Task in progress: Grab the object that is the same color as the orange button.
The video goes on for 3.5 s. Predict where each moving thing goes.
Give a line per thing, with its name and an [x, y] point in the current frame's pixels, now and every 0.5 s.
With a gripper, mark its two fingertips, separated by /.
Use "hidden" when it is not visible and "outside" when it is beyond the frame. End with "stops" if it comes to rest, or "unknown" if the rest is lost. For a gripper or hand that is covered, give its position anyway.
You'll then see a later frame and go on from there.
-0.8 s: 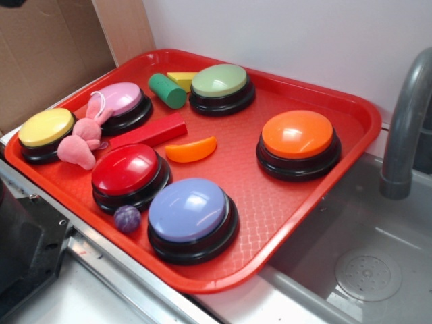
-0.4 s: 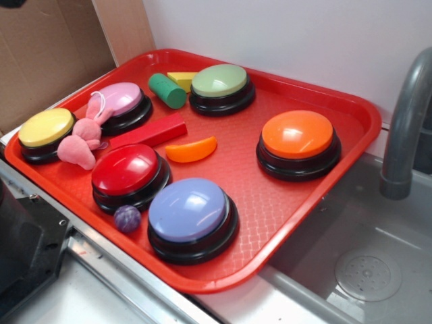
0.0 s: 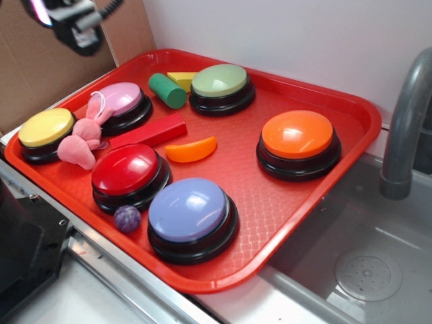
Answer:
orange toy fruit slice: [192, 151] [192, 151] [192, 151] [195, 153] [200, 156] [202, 158] [188, 136] [162, 96]
robot's right gripper: [55, 27]/[85, 47] [134, 73]/[160, 99] [185, 123]/[211, 150] [202, 146]/[228, 175] [218, 155]/[237, 173] [222, 159]/[235, 173] [209, 146]/[223, 158] [186, 96]/[201, 102]

